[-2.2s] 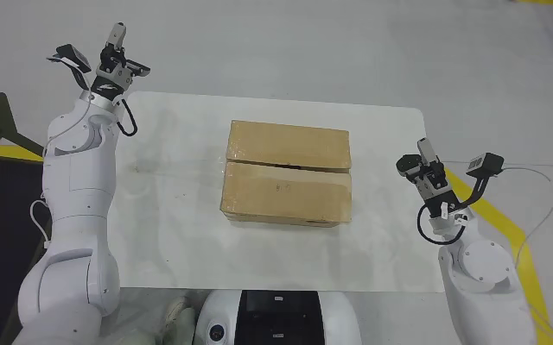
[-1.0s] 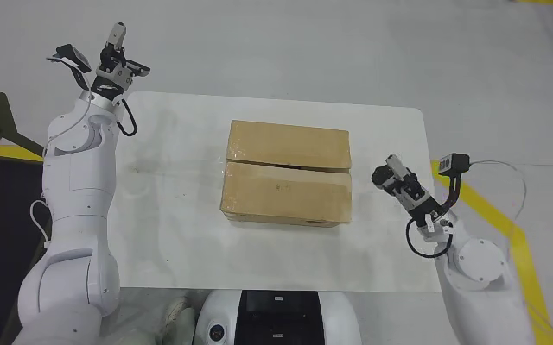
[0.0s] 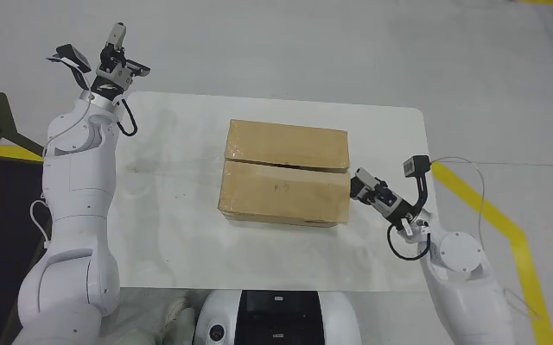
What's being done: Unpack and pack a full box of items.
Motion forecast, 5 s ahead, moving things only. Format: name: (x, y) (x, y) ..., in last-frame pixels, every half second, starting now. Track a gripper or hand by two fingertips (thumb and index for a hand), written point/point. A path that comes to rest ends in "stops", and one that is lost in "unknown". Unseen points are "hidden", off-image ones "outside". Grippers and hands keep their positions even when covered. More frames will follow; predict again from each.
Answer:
cardboard box: (285, 173) (286, 174) (285, 177) (284, 189) (284, 191) stops
robot's left gripper: (143, 58)/(119, 24) (143, 58)/(119, 24) (143, 58)/(119, 24) (143, 58)/(119, 24) (143, 58)/(119, 24) (143, 58)/(119, 24) (143, 58)/(119, 24) (143, 58)/(119, 24) (143, 58)/(119, 24) (164, 65)/(147, 36) (217, 115)/(206, 96)
robot's right gripper: (358, 170)/(349, 182) (368, 178)/(352, 185) (365, 205)/(345, 203) (342, 250)/(328, 238) (324, 261)/(320, 256) (313, 253)/(317, 253) (332, 243)/(323, 237) (399, 189)/(379, 190) (409, 173)/(392, 180) stops

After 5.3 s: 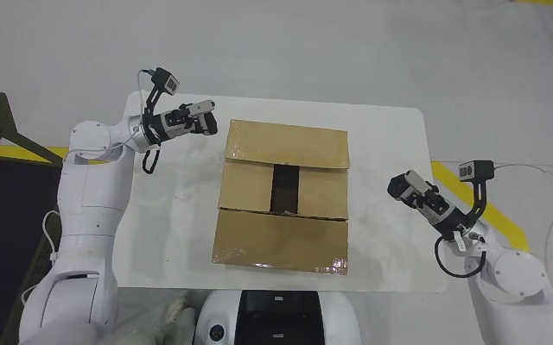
cardboard box: (283, 194) (283, 194) (283, 194) (283, 194) (283, 194) (283, 194) (283, 194) (283, 194) (283, 191) (284, 186) (284, 179)
robot's left gripper: (221, 120)/(211, 104) (221, 120)/(211, 104) (221, 120)/(211, 104) (221, 120)/(211, 104) (242, 135)/(230, 121) (262, 167)/(249, 151) (252, 186)/(240, 164) (244, 171)/(233, 148) (249, 149)/(230, 126) (248, 109)/(219, 78) (245, 86)/(229, 46)

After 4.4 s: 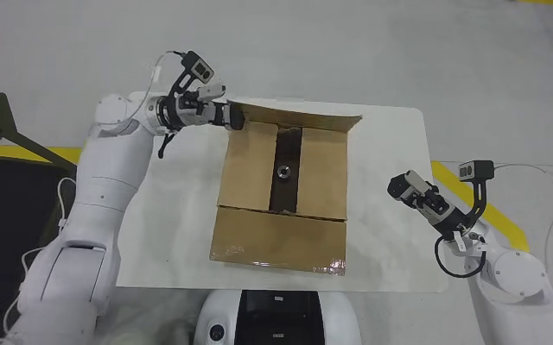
cardboard box: (283, 188) (284, 180) (284, 175) stops
robot's left gripper: (248, 117)/(220, 88) (246, 86)/(226, 47) (243, 87)/(230, 47) (238, 97)/(229, 55) (230, 96)/(220, 56) (213, 87)/(196, 52) (196, 111)/(170, 84) (191, 110)/(161, 84) stops

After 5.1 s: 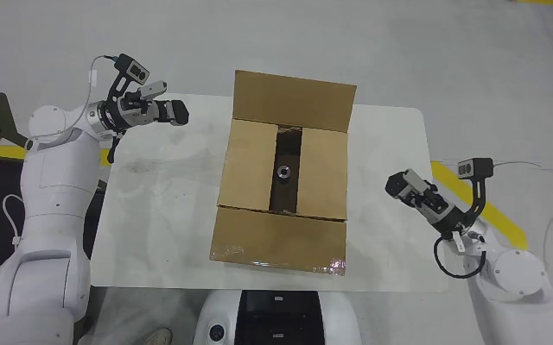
robot's left gripper: (191, 111)/(161, 84) (191, 110)/(161, 84) (191, 111)/(161, 84) (195, 111)/(167, 86) (206, 119)/(182, 94) (204, 119)/(179, 93) (204, 119)/(179, 93) (204, 119)/(179, 93) (204, 111)/(177, 86) (201, 102)/(159, 83) (209, 107)/(184, 76)
robot's right gripper: (408, 173)/(390, 178) (341, 185)/(339, 186) (333, 185)/(334, 186) (311, 183)/(317, 184) (268, 170)/(282, 179) (266, 170)/(280, 180) (256, 175)/(275, 191) (239, 171)/(255, 190) (214, 164)/(228, 178) (178, 174)/(201, 178) (161, 184)/(187, 186)

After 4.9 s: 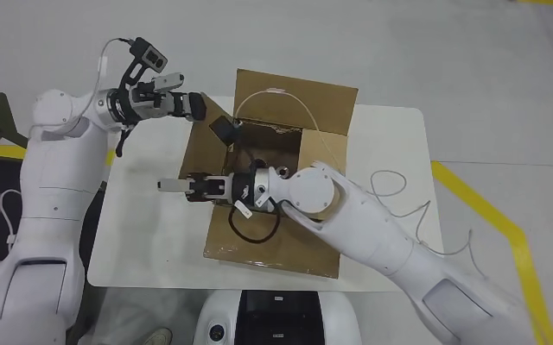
cardboard box: (276, 172) (273, 172) (275, 173) (282, 176) stops
robot's left gripper: (210, 106)/(178, 77) (200, 112)/(190, 80) (213, 137)/(211, 104) (226, 150)/(228, 119) (236, 152)/(236, 120) (221, 138)/(217, 108) (244, 137)/(242, 109) (255, 137)/(256, 109) (260, 137)/(262, 109) (294, 146)/(307, 122) (307, 155)/(329, 138)
robot's right gripper: (160, 185)/(186, 186) (189, 168)/(210, 179) (219, 164)/(235, 179) (241, 162)/(255, 179) (252, 163)/(264, 182) (261, 168)/(269, 189) (281, 170)/(284, 191) (285, 175)/(286, 196) (291, 171)/(292, 193) (346, 185)/(338, 207) (342, 198)/(336, 221)

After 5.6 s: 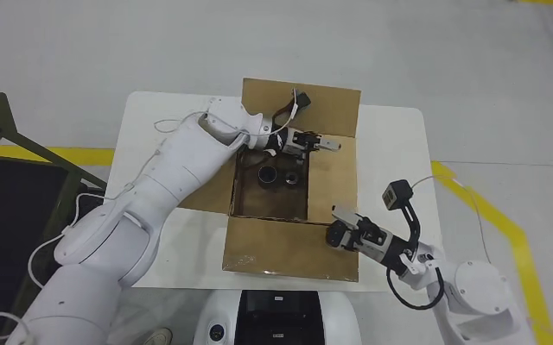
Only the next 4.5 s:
robot's left gripper: (313, 158)/(339, 146) (327, 150)/(341, 130) (332, 145)/(341, 122) (294, 118)/(293, 92) (255, 115)/(248, 92) (233, 125)/(223, 96) (212, 108)/(196, 69) (209, 105)/(190, 66) stops
robot's right gripper: (334, 207)/(328, 230) (316, 215)/(313, 237) (353, 185)/(337, 207) (387, 174)/(362, 190) (404, 166)/(387, 182) (396, 165)/(387, 186) (371, 178)/(366, 199) (371, 172)/(362, 192) (349, 156)/(358, 163) (322, 157)/(341, 159)

